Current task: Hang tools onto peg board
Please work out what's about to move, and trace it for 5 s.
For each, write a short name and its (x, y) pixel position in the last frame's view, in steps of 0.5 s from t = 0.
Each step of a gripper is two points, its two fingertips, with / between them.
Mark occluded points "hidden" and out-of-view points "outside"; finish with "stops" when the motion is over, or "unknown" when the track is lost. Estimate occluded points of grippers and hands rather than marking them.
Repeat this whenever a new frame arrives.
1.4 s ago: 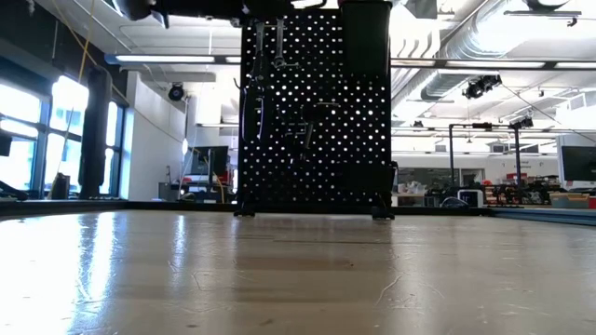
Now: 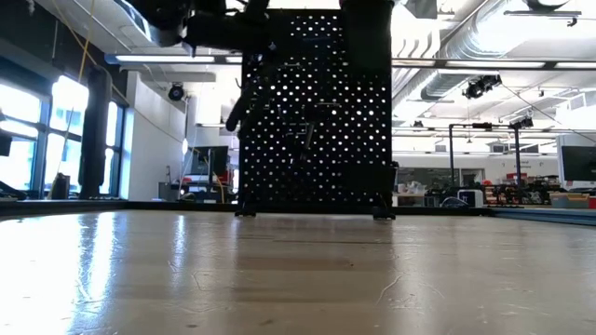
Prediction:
robot's left gripper: (311, 42)/(311, 42) (316, 49)/(317, 49) (312, 57)/(315, 57) (311, 58)/(316, 57) (318, 48)/(324, 46) (319, 33)/(324, 31) (322, 19)/(327, 17) (328, 9)/(332, 6) (301, 34)/(300, 31) (264, 6)/(262, 2) outside

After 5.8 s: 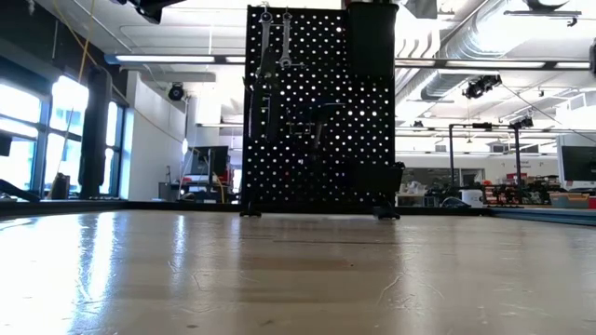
robot's left gripper: outside outside (217, 16)/(216, 9) (176, 21)/(173, 14) (160, 42)/(157, 35) (160, 48)/(159, 44) (161, 57)/(158, 53) (163, 82)/(163, 80) (165, 98)/(165, 96) (166, 103)/(166, 102) (166, 103)/(166, 102)
robot's right gripper: outside outside outside outside outside outside/(504, 4) (467, 53)/(465, 55) (452, 103)/(452, 105) (448, 136)/(450, 137) (448, 150)/(450, 153) (449, 150)/(450, 153)

